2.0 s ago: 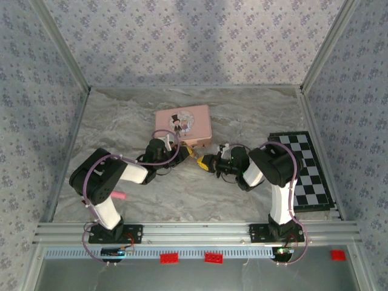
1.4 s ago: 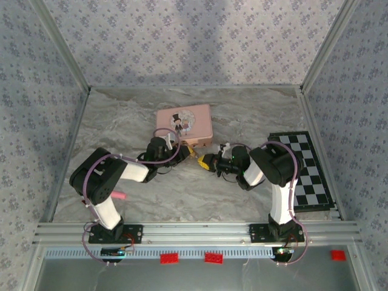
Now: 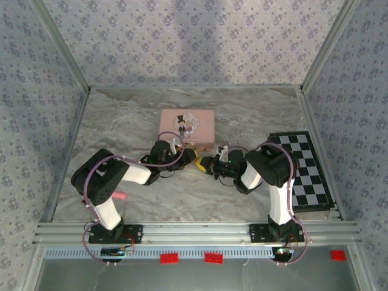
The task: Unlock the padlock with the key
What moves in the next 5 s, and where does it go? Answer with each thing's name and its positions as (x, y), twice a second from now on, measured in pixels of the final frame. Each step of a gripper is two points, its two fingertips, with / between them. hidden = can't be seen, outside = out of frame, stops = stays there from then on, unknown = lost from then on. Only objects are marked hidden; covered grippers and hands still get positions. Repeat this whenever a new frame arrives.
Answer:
robot's right gripper: (197, 163)/(197, 163) (191, 165)/(191, 165) (192, 163)/(192, 163) (192, 162)/(192, 162) (192, 160)/(192, 160) (194, 158)/(195, 161) (204, 162)/(207, 166) (202, 159)/(209, 158) (197, 175)/(204, 168) (191, 170)/(197, 165) (193, 168)/(196, 165)

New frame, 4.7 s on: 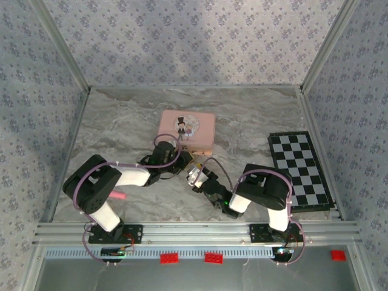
robot's left gripper: (191, 159)/(193, 158) (192, 161)/(193, 159) (192, 161)/(194, 159) (193, 159)/(194, 158) (194, 160)/(195, 159) (190, 162)/(196, 156) (168, 152)/(176, 148) (154, 145)/(165, 142) (155, 147)/(166, 144) (151, 153)/(162, 150) (146, 156)/(157, 152)
robot's right gripper: (192, 169)/(197, 165) (194, 167)/(196, 165) (195, 166)/(195, 166) (196, 164)/(196, 164) (197, 166)/(197, 166) (199, 167)/(200, 167) (200, 167)/(200, 167) (201, 168)/(201, 168) (192, 162)/(198, 160) (191, 159)/(196, 158) (188, 157)/(193, 156)

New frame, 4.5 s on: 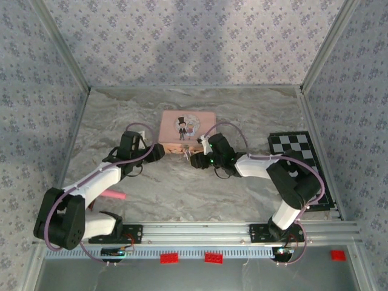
pink box with cartoon lid: (187, 131) (187, 131) (187, 131) (189, 130) (190, 128) (192, 127) (192, 125) (193, 122) (195, 121) stops
brass padlock: (191, 158) (191, 158) (191, 158) (192, 157) (193, 156) (194, 155) (197, 150) (201, 146) (204, 142) (208, 139) (213, 138)
small key: hidden hidden (196, 165) (196, 165) (194, 165) (193, 164) (197, 159) (200, 154) hidden hidden hidden
robot's left gripper: (151, 153)/(162, 150) (146, 156)/(157, 152) (145, 157)/(156, 152) (145, 158)/(156, 153) (148, 153)/(158, 147) (158, 138)/(166, 133) (165, 136)/(173, 132) (166, 135)/(174, 130) (170, 135)/(177, 130) (175, 138)/(182, 132) (177, 139)/(185, 133)
robot's right gripper: (191, 159)/(196, 158) (188, 157)/(193, 156) (189, 156)/(192, 155) (190, 156)/(190, 156) (190, 156)/(190, 156) (196, 151)/(196, 151) (200, 145)/(200, 145) (202, 142)/(202, 142) (204, 140)/(204, 140) (209, 137)/(209, 137) (219, 133)/(219, 133)

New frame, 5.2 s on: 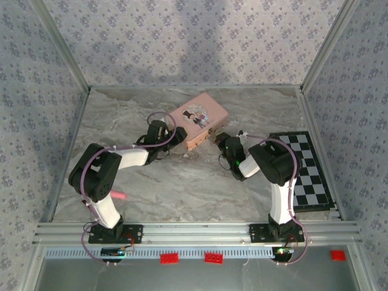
brass padlock: (216, 138) hidden hidden hidden (243, 177) (240, 178) stops
robot's left gripper: (177, 139)/(185, 133) (171, 140)/(180, 134) (156, 157)/(167, 154) (140, 161)/(154, 160) (135, 164)/(150, 163) (135, 165)/(150, 164) (134, 165)/(150, 164) (112, 159)/(134, 153) (98, 156)/(120, 150) (107, 144)/(128, 141) (110, 140)/(130, 138)
robot's right gripper: (220, 134)/(220, 134) (225, 135)/(225, 135) (236, 152)/(236, 152) (248, 166)/(248, 166) (244, 173)/(244, 173) (238, 173)/(239, 173) (236, 169)/(243, 170) (246, 146)/(261, 146) (264, 148)/(281, 149) (260, 140)/(277, 140) (258, 140)/(279, 141)

